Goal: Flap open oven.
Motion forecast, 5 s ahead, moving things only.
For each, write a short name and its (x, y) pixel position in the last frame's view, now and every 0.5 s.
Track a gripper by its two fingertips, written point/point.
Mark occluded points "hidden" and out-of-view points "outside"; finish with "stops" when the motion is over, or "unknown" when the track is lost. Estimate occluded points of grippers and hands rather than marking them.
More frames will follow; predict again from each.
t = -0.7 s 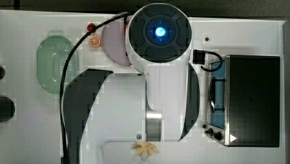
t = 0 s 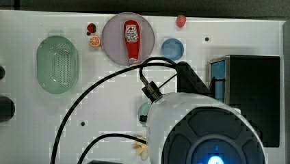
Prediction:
blue oven door with black handle: (217, 95) (217, 95) (217, 95) (217, 95) (217, 95) (217, 95) (217, 95) (217, 95) (207, 94) (196, 93) (193, 93)
gripper: (175, 122)/(156, 97) (171, 112)/(164, 104) (199, 102)/(190, 96) (224, 102)/(216, 99) (230, 97)/(222, 96) (225, 101)/(218, 100) (226, 99)/(219, 98) (220, 96)/(212, 96) (201, 93)/(194, 94) (182, 93)/(176, 94) (176, 95)/(171, 96)

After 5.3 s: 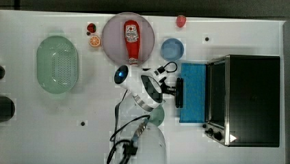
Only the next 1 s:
gripper: (175, 93)/(170, 92) (159, 76)/(153, 72) (160, 90)/(153, 83)

